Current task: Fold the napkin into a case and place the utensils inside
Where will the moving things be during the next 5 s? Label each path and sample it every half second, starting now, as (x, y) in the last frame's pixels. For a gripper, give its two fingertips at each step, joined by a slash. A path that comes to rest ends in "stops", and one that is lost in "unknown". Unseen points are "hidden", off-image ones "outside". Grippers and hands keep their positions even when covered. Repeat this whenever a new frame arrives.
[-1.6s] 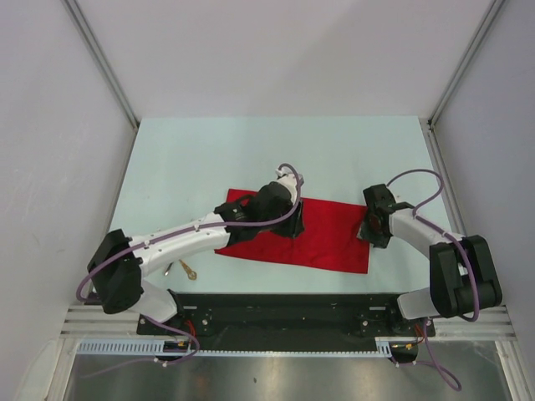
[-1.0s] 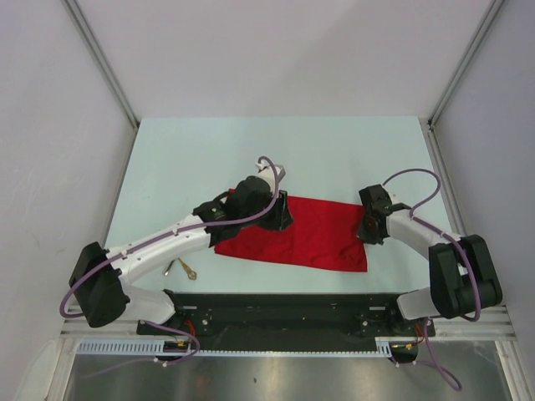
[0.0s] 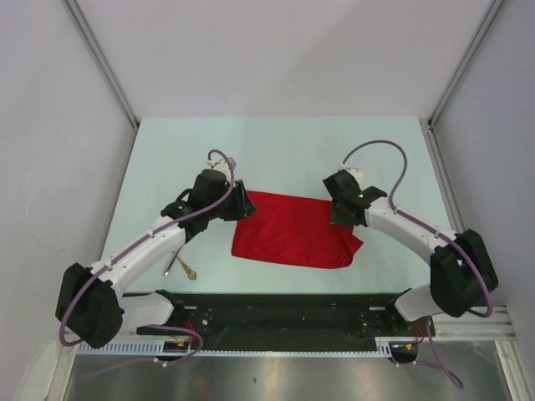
red cloth napkin: (296, 230) (286, 229) (279, 229) (276, 229) stops
robot's left gripper: (246, 210)/(255, 209) (236, 214)/(245, 212) (231, 217)/(239, 215) (227, 233)/(233, 231) (226, 240)/(232, 238) (227, 244)/(232, 242) (227, 244)/(232, 242) (227, 245)/(232, 243) (227, 245)/(232, 243) (230, 235)/(239, 232) (239, 247)/(242, 246)
robot's right gripper: (338, 221)/(338, 221) (292, 215)/(292, 215) (274, 218)/(274, 218) (264, 219)/(264, 219) (255, 218)/(255, 218) (249, 219)/(249, 219) (247, 220)/(247, 220) (246, 222)/(246, 222) (244, 220)/(245, 221) (260, 219)/(272, 222) (290, 260)/(291, 260)

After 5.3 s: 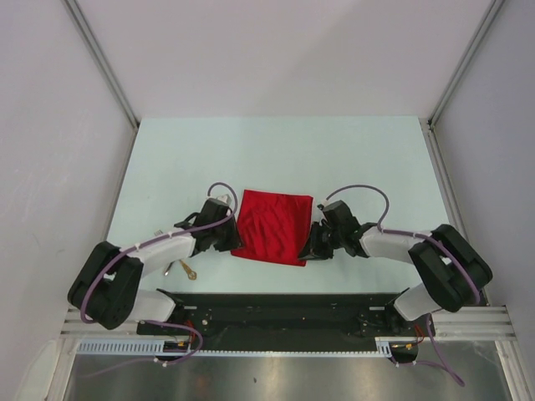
red cloth napkin: (273, 228) (273, 228) (273, 228) (273, 228) (276, 224) (286, 213) (287, 212) (287, 212) (287, 212) (288, 213) (288, 219)
robot's left gripper: (240, 246)/(243, 245) (249, 235)/(253, 234) (253, 225)/(259, 224) (247, 220)/(252, 219) (240, 218)/(246, 216) (240, 231)/(249, 228) (253, 233)/(263, 229) (248, 239)/(259, 235) (251, 237)/(258, 235) (260, 239)/(260, 239) (263, 251)/(263, 251)
robot's right gripper: (298, 257)/(299, 257) (304, 259)/(304, 259) (313, 212)/(324, 217) (309, 203)/(315, 206) (310, 198)/(310, 198) (311, 180)/(319, 183) (322, 220)/(336, 225) (321, 229)/(328, 232) (322, 233)/(328, 235) (329, 234)/(329, 234) (333, 235)/(333, 235)

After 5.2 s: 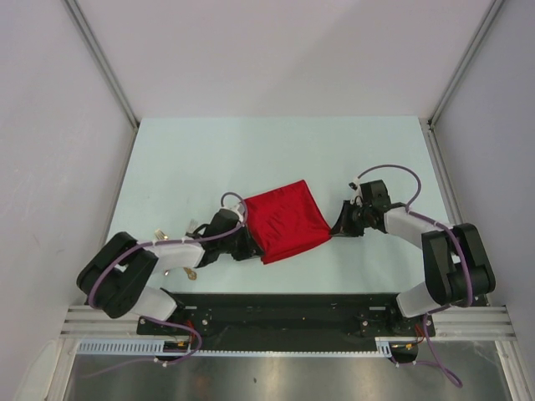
red cloth napkin: (287, 221) (293, 221) (298, 216) (298, 216) (294, 215) (297, 221) stops
robot's left gripper: (263, 254)/(263, 254) (234, 238)/(254, 233) (239, 219)/(259, 214) (245, 212)/(254, 209) (251, 220)/(251, 220) (257, 260)/(270, 257) (258, 250)/(263, 248) (263, 246)/(265, 245) (263, 248)/(265, 247) stops
robot's right gripper: (332, 233)/(332, 233) (340, 229)/(340, 229) (342, 201)/(354, 205) (330, 231)/(340, 236) (328, 212)/(336, 217) (331, 202)/(345, 208) (336, 243)/(341, 245) (334, 247)/(340, 249) (333, 247)/(336, 248) stops

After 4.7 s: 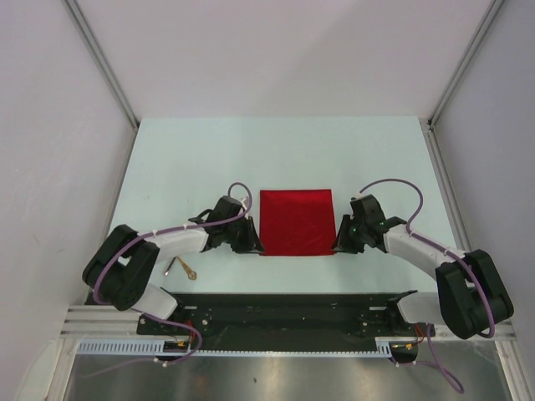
robot's left gripper: (262, 250)/(263, 250) (261, 251)/(263, 251) (261, 251)/(263, 251) (257, 251)/(263, 250) (259, 250)/(261, 249) (258, 252)/(259, 251) (258, 251)/(259, 251) (259, 251)/(259, 251) (259, 251)/(259, 251) (259, 251)/(259, 251) (250, 251)/(258, 250)
robot's right gripper: (332, 248)/(335, 249) (332, 248)/(335, 250) (332, 249)/(335, 250) (331, 242)/(331, 242) (321, 232)/(321, 232) (299, 219)/(299, 219) (279, 204)/(279, 204) (272, 199)/(272, 199) (268, 194)/(268, 194) (268, 193)/(269, 193) (273, 173)/(281, 176)

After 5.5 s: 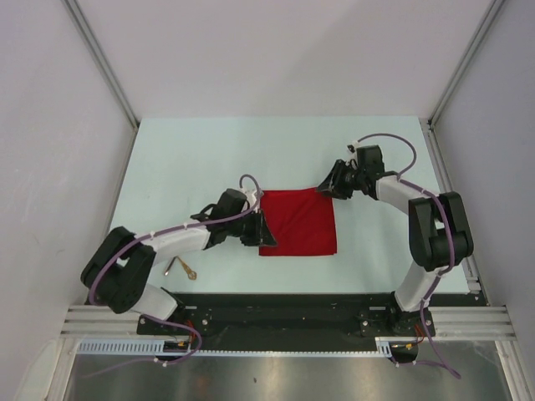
robot's left gripper: (273, 244)/(276, 244) (268, 248)/(270, 248) (263, 249)/(264, 249) (267, 244)/(269, 244) (268, 245)/(271, 245) (267, 247)/(269, 247) (264, 254)/(265, 254) (261, 242)/(267, 240) (257, 247)/(261, 246) stops
robot's right gripper: (317, 190)/(322, 193) (317, 190)/(319, 192) (321, 187)/(324, 189) (321, 177)/(326, 181) (319, 183)/(324, 187) (317, 188)/(323, 192) (321, 184)/(327, 188) (313, 177)/(323, 180) (271, 188)/(279, 189) (268, 193)/(274, 194) (268, 194)/(271, 195)

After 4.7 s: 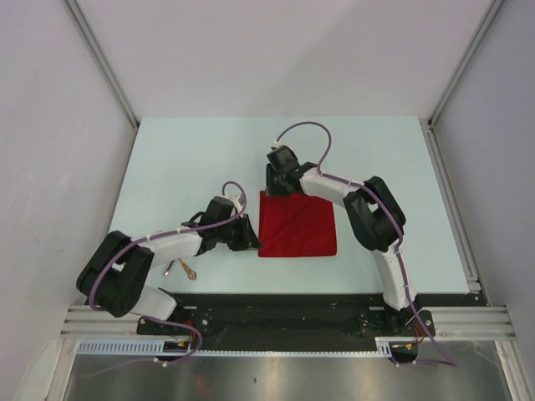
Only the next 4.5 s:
robot's left gripper: (259, 246)/(261, 246) (258, 247)/(261, 246) (258, 246)/(261, 246) (262, 243)/(265, 242) (269, 242)/(271, 242) (267, 248)/(268, 248) (267, 248)/(268, 247) (259, 231)/(273, 228) (255, 202)/(269, 198) (255, 202)/(266, 200)
robot's right gripper: (268, 194)/(274, 194) (268, 194)/(270, 194) (265, 194)/(265, 194) (262, 189)/(267, 189) (304, 177)/(311, 179) (311, 189)/(314, 191) (316, 188)/(319, 190) (318, 179)/(332, 184) (299, 199)/(320, 199) (279, 222)/(297, 219)

